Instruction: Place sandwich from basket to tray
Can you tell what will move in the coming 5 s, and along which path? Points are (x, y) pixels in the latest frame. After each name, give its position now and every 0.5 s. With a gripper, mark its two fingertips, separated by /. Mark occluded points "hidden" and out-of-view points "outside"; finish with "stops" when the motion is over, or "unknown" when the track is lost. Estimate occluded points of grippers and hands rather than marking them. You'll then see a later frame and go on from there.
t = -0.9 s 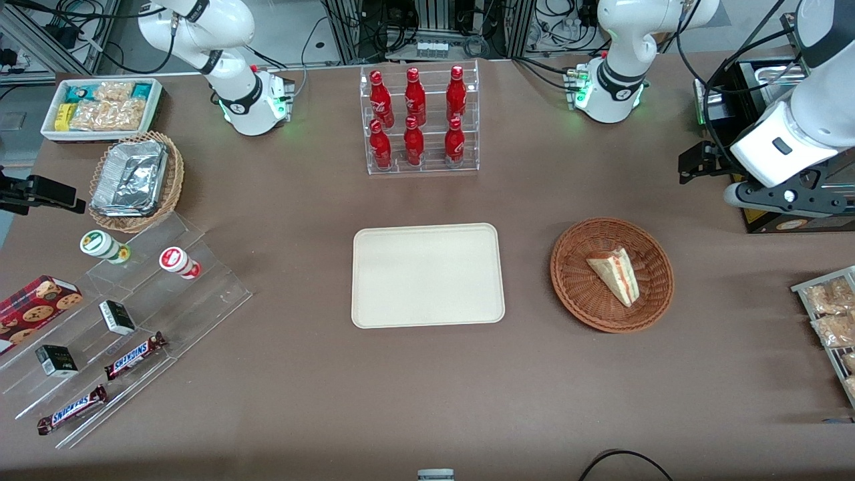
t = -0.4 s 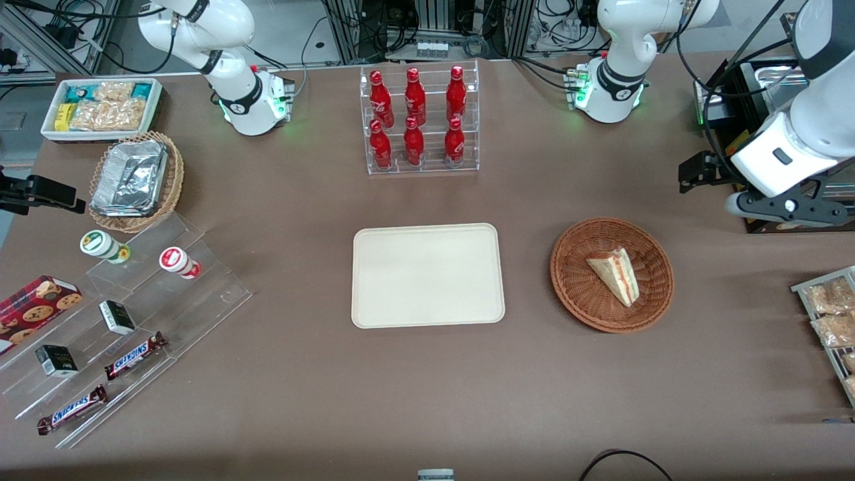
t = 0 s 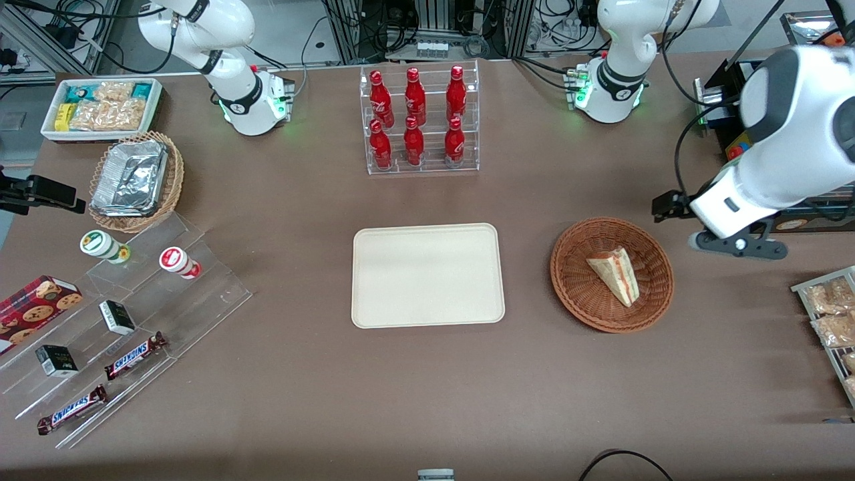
wrapped triangular sandwich: (616, 275) (616, 275) (616, 275) (616, 275) (617, 276) (620, 281) (624, 285) (575, 285) (505, 283) (454, 278) (433, 275)
gripper: (659, 218)/(707, 225) (633, 242)/(676, 243) (626, 256)/(660, 241) (613, 269)/(638, 245) (603, 271)/(627, 249) (606, 269)/(622, 255) (621, 270)/(629, 264) (579, 269)/(585, 266) (499, 265)/(505, 263) (443, 260)/(449, 258) (420, 254)/(426, 252)

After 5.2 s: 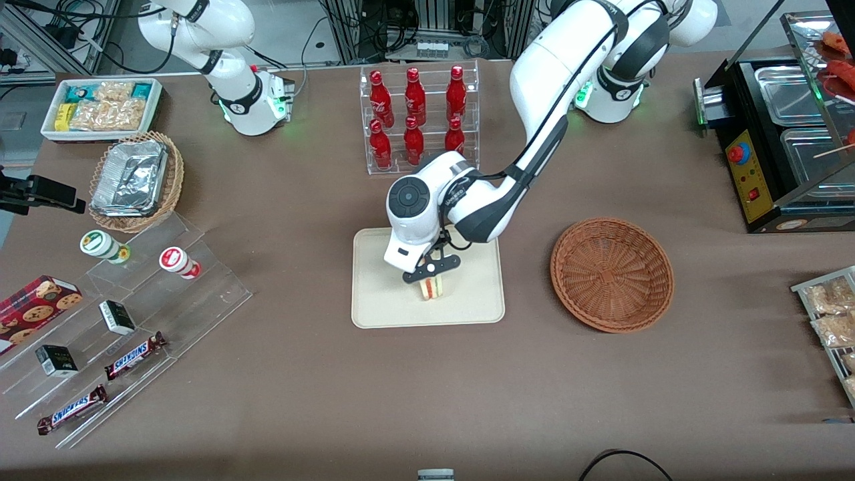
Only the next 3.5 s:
gripper: (422, 257)/(428, 255) (425, 260)/(430, 258) (415, 265)/(433, 258) (404, 261)/(440, 247) (466, 284)/(507, 270) (536, 281)/(581, 273) (614, 263)/(662, 261) (679, 203)/(734, 205)

